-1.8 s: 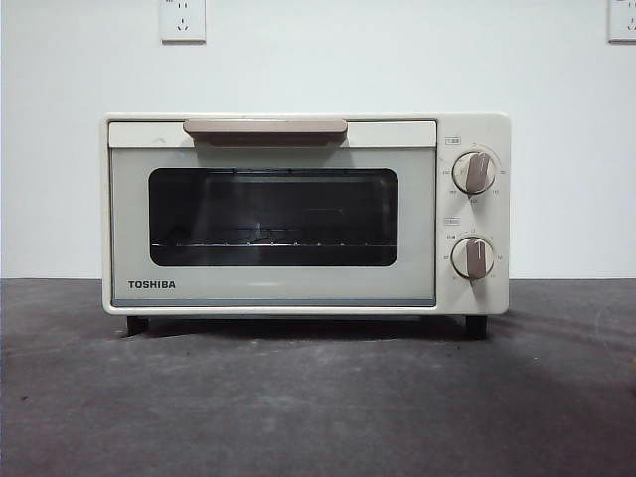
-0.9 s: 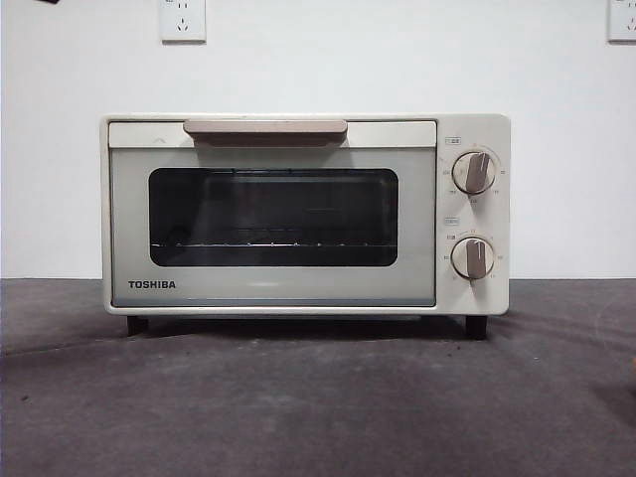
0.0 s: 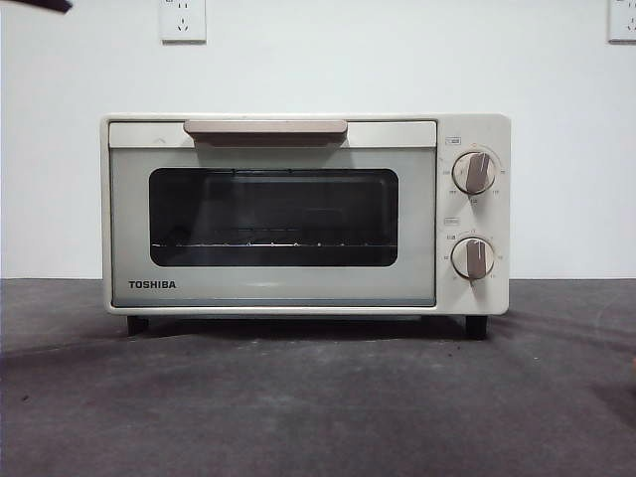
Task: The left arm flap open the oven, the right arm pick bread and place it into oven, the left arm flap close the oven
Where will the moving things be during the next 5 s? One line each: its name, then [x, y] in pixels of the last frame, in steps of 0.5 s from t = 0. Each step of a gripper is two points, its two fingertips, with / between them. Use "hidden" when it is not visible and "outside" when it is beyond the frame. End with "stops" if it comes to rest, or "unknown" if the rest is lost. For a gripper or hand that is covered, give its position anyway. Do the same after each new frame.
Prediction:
cream oven door with glass window and brown handle: [273, 214] [273, 214] [273, 214] [273, 214] [273, 214] [273, 214] [273, 214] [273, 214] [273, 214] [269, 215] [262, 238]
golden bread roll: [634, 368] [634, 368] [634, 368] [634, 368] [634, 368] [634, 234] hidden hidden hidden hidden hidden
left gripper: [67, 11]/[72, 6] [54, 42]/[60, 36] [54, 42]/[60, 36] [55, 41]/[61, 35] [56, 41]/[63, 35] [56, 41]/[63, 35] [131, 43]/[139, 33] [219, 91]/[228, 83] [246, 121]/[255, 116] [248, 131]/[258, 125] [208, 194]/[219, 188]

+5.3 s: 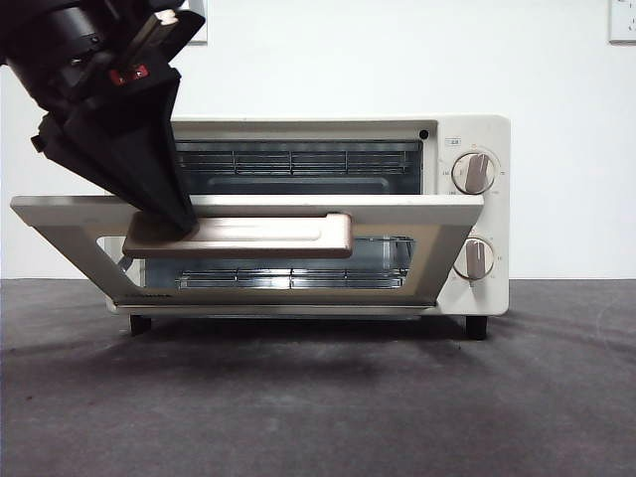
cream oven door with glass window and brown handle: [257, 252] [253, 326] stops
golden bread roll: hidden hidden hidden [433, 59] [348, 160] [300, 192] [314, 214] [315, 220] [321, 230] stops
left gripper: [184, 233]/[196, 226] [187, 289]/[201, 281] [183, 144]/[196, 136] outside outside outside outside outside outside outside outside
right gripper: outside outside outside [419, 14]/[459, 48] [349, 127]/[378, 147] [307, 169]/[330, 183] [315, 191]/[345, 206] [292, 187]/[361, 221] [367, 121]/[416, 143] [485, 42]/[491, 42] outside

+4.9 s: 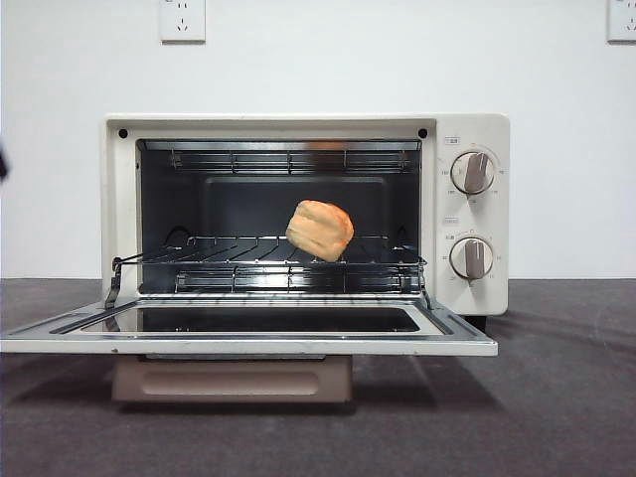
cream oven door with glass window and brown handle: [253, 329] [253, 329] [253, 329] [253, 329] [257, 325] [259, 289] [268, 236] [276, 214] stops
golden bread roll: [320, 231] [320, 231] [320, 231] [320, 231] [322, 230] [326, 220] [325, 213] [323, 221] stops
left gripper: outside outside outside [2, 379]/[6, 374] [5, 377]/[10, 372] [36, 342]/[45, 336] [84, 265]/[91, 260] [139, 163]/[144, 159] [137, 123]/[143, 119] outside outside

